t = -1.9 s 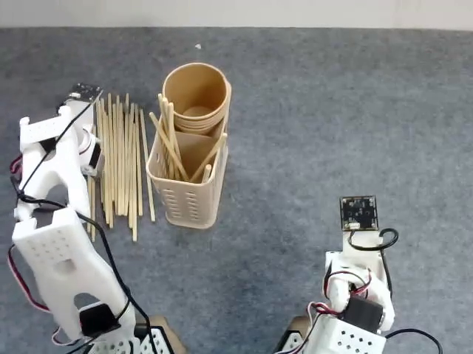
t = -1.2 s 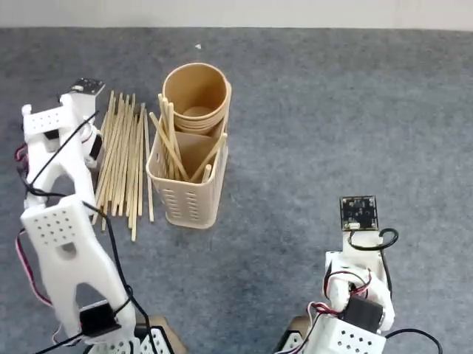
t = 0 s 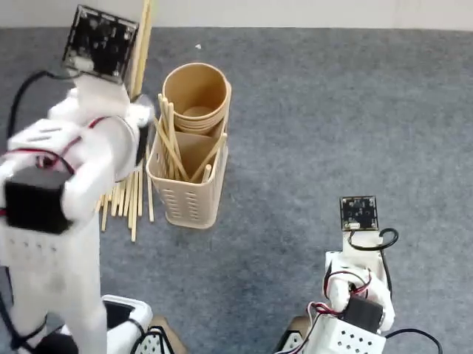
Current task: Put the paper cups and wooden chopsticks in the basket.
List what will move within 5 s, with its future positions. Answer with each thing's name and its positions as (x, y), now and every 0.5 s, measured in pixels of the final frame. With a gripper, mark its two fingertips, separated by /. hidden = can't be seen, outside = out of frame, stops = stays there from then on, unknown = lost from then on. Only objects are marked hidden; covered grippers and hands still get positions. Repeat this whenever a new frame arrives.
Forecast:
beige plastic basket: (190, 159) (207, 160) (194, 159) stops
stack of paper cups: (195, 99) (224, 100) (205, 99) (198, 99) stops
wooden chopsticks: (136, 83) (181, 70) (166, 55) (190, 87) (196, 112) (190, 133) (185, 153) stops
wooden chopsticks: (107, 161) (107, 161) (107, 161) (107, 161) (107, 161) (107, 161) (107, 161) (107, 161) (106, 161) (99, 135) (92, 108)
wooden chopsticks: (115, 156) (115, 156) (115, 156) (115, 156) (115, 156) (115, 156) (115, 156) (115, 156) (114, 156) (109, 156) (105, 156)
left gripper: (132, 94)/(144, 95) (175, 61)/(188, 64) (159, 43)/(174, 46) (176, 84)/(195, 89) (163, 113)/(184, 118) (131, 134)/(151, 139) (98, 155)/(118, 159) (92, 145)/(111, 149) (95, 157)/(111, 161) (92, 132)/(104, 135) (90, 107)/(98, 108)

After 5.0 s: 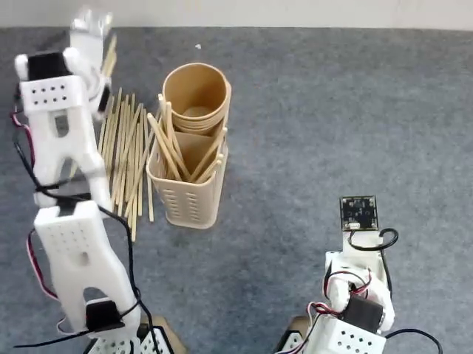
wooden chopsticks: (92, 108) (115, 72) (164, 72) (179, 114) (194, 156) (200, 173) stops
wooden chopsticks: (105, 156) (104, 156) (104, 156) (104, 156) (104, 156) (104, 156) (103, 156) (102, 156) (81, 122) (72, 88) (110, 111)
left gripper: (90, 107)/(98, 108) (111, 72)/(126, 72) (159, 65)/(174, 69) (131, 68)/(153, 68) (102, 71)/(133, 67) (89, 113)/(114, 112) (91, 146)/(106, 149) (98, 151)/(104, 153) (78, 118)/(84, 119) (67, 94)/(79, 96) (73, 94)/(91, 95)

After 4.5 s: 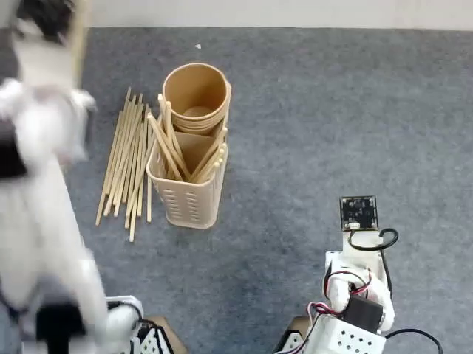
wooden chopsticks: (72, 88) (110, 111) (147, 134) (185, 156) stops
wooden chopsticks: (117, 155) (117, 155) (117, 155) (117, 155) (117, 155) (116, 155) (115, 153) (108, 141) (91, 85) (137, 48) (114, 85)
wooden chopstick: (124, 160) (124, 160) (124, 160) (124, 160) (124, 160) (123, 159) (115, 157) (100, 144) (78, 83) (115, 63) (118, 100)
left gripper: (67, 94)/(79, 96) (73, 94)/(91, 95) (78, 94)/(103, 93) (84, 94)/(115, 92) (94, 147)/(114, 148) (104, 158)/(122, 161) (108, 154)/(118, 156) (105, 138)/(112, 140) (87, 80)/(97, 82) (135, 37)/(151, 40) (106, 100)/(123, 102)

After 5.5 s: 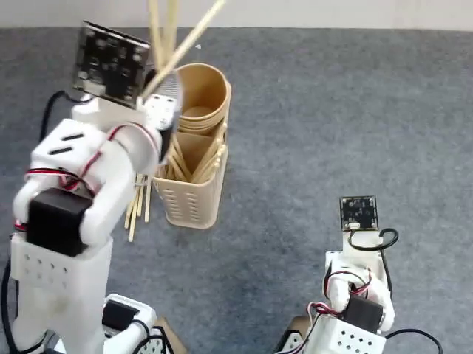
wooden chopsticks: (163, 70) (165, 97) (168, 122) (176, 139) (183, 157) (187, 164) (188, 164) (188, 164) (188, 164) (188, 164) (193, 164)
wooden chopstick: (157, 81) (168, 102) (178, 124) (180, 147) (182, 170) (183, 179) (183, 179) (181, 175) (177, 169) (174, 162) (180, 124)
left gripper: (157, 68)/(174, 71) (159, 99)/(176, 103) (158, 125)/(176, 131) (147, 136)/(172, 142) (136, 147)/(167, 154) (133, 155)/(163, 162) (132, 176)/(158, 183) (138, 184)/(158, 191) (148, 177)/(162, 183) (158, 170)/(166, 176) (161, 139)/(170, 145)

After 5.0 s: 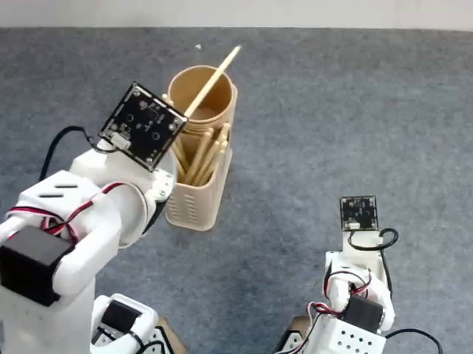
wooden chopstick: (180, 124) (201, 80) (211, 111) (202, 130) (193, 150) (188, 162) stops
wooden chopsticks: (135, 158) (135, 158) (135, 158) (135, 158) (135, 158) (134, 159) (132, 161) (131, 164) (132, 131) (133, 98) (146, 86)
wooden chopstick: (138, 181) (138, 181) (138, 181) (138, 181) (138, 181) (137, 181) (133, 180) (129, 179) (142, 228) (154, 278) (167, 301)
left gripper: (161, 139)/(170, 145) (181, 111)/(190, 114) (183, 125)/(205, 131) (158, 138)/(180, 144) (133, 151)/(154, 156) (120, 158)/(138, 163) (124, 158)/(137, 161) (128, 157)/(135, 159) (127, 128)/(139, 132) (126, 99)/(143, 104) (138, 90)/(159, 95)

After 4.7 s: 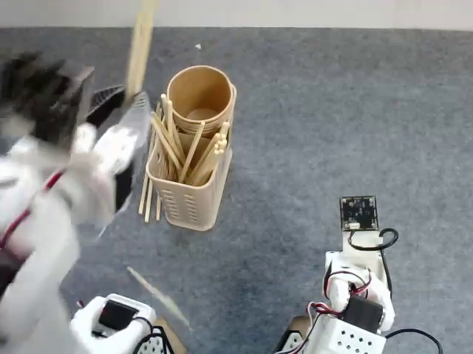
wooden chopstick: (188, 162) (192, 163) (196, 164) stops
wooden chopsticks: (134, 85) (155, 87) (175, 90) (176, 96) (171, 103) (169, 107) (169, 107) (169, 107) (170, 108) (172, 115) (173, 127)
wooden chopstick: (160, 297) (171, 304) (183, 310) stops
wooden chopsticks: (126, 153) (126, 153) (126, 153) (126, 153) (126, 153) (127, 153) (121, 136) (93, 63) (130, 61) (162, 86) (177, 113)
left gripper: (126, 87)/(145, 93) (146, 92)/(168, 97) (166, 97)/(191, 101) (150, 112)/(173, 115) (124, 129)/(145, 131) (115, 143)/(131, 146) (119, 133)/(125, 134) (89, 60)/(97, 60) (126, 49)/(138, 50) (156, 74)/(172, 77) (168, 98)/(189, 102)

